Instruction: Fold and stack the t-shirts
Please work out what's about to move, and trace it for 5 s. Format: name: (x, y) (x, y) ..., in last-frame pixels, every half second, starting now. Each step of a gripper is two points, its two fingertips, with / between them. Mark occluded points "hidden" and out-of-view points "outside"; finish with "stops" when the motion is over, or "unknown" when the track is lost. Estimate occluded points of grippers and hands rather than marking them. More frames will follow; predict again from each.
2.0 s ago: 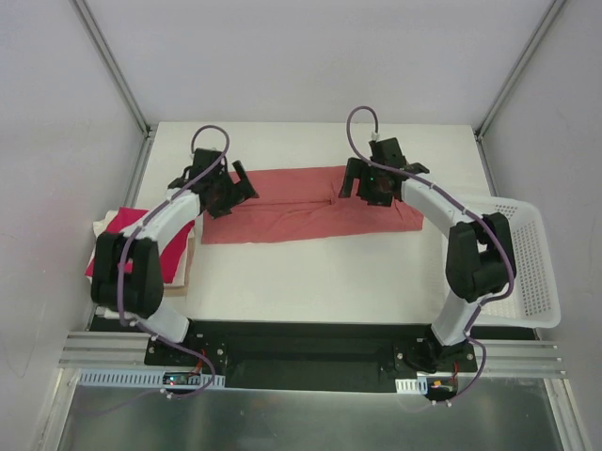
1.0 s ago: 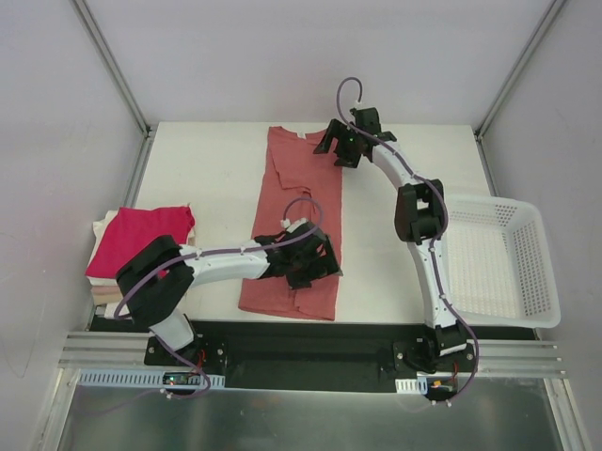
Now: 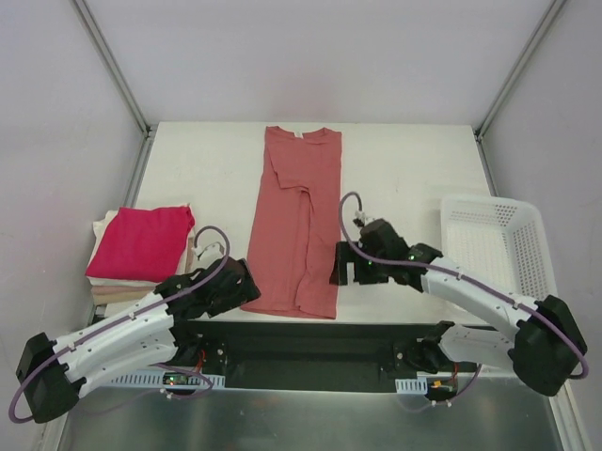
salmon-pink t-shirt: (298, 225) (298, 225) (298, 225) (299, 221) (300, 205) (300, 195) stops
robot's left gripper: (230, 304)/(259, 292) (245, 307)/(256, 302) (251, 305)/(251, 305) (256, 310)/(257, 309) (260, 258)/(261, 258) (267, 206)/(267, 205) (269, 197)/(270, 196) (257, 201)/(282, 189) (243, 238)/(269, 224) (241, 246)/(267, 232) (240, 252)/(262, 239)
robot's right gripper: (331, 280)/(359, 279) (322, 322)/(349, 318) (331, 316)/(335, 315) (337, 318)/(337, 318) (333, 260)/(333, 260) (337, 212)/(337, 212) (337, 197)/(337, 197) (324, 200)/(351, 199) (313, 209)/(341, 208) (310, 186)/(335, 188) (336, 195)/(363, 196)

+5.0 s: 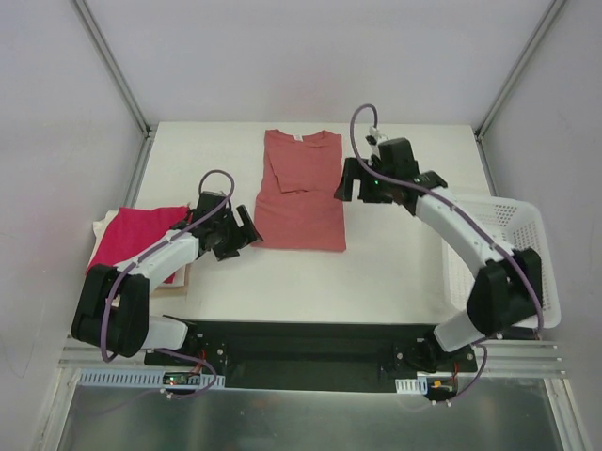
salmon-pink t-shirt: (300, 192) (300, 192) (300, 192) (299, 221) (307, 243) (304, 233) (304, 226) (307, 217) (309, 215) (309, 214) (309, 221)
robot's left gripper: (240, 252)/(262, 239) (254, 246)/(257, 244) (259, 243)/(259, 243) (258, 267)/(259, 267) (253, 262)/(254, 261) (251, 225)/(252, 225) (261, 192)/(261, 192) (280, 169)/(282, 168) (272, 174)/(296, 161) (280, 207)/(304, 195) (282, 222)/(306, 210)
robot's right gripper: (336, 195)/(363, 196) (334, 254)/(355, 257) (336, 250)/(337, 251) (335, 279)/(335, 279) (343, 298)/(343, 298) (347, 255)/(347, 255) (350, 231)/(350, 231) (356, 201)/(357, 201) (352, 184)/(374, 195) (325, 202)/(349, 210) (326, 204)/(350, 209)

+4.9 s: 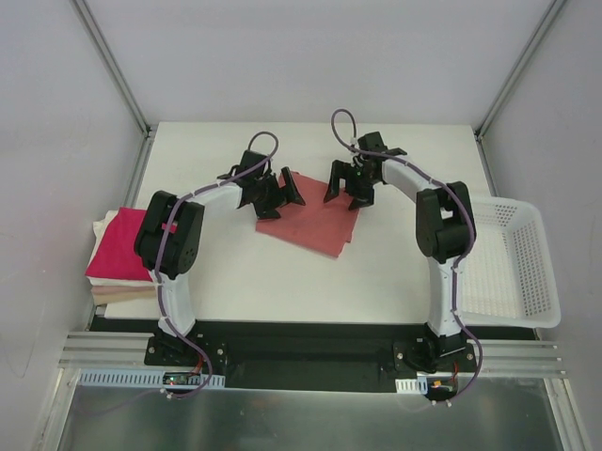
salmon-pink t-shirt: (309, 212) (313, 258) (310, 277) (309, 277) (309, 276) (297, 272) (250, 259) (190, 238) (154, 227) (146, 233) (140, 236)
robot's left gripper: (282, 216)/(305, 204) (281, 271)/(309, 261) (266, 286)/(295, 277) (242, 278)/(272, 268) (261, 271)/(276, 267) (275, 260)/(276, 260) (218, 240)/(219, 240) (169, 209)/(170, 209) (131, 192)/(133, 193) (120, 201)/(121, 202) (101, 203)/(107, 205)
robot's right gripper: (326, 202)/(350, 208) (321, 237)/(347, 237) (326, 251)/(356, 247) (372, 257)/(406, 258) (382, 259)/(416, 261) (390, 257)/(426, 259) (396, 253)/(432, 255) (399, 258)/(433, 261) stops

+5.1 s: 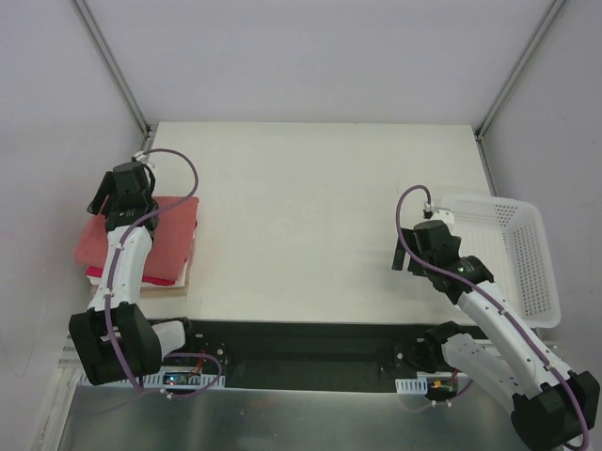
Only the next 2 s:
robot's left gripper: (90, 205)/(113, 215) (74, 181)/(117, 184) (193, 187)/(229, 182) (248, 253)/(280, 253) (250, 244)/(282, 245)

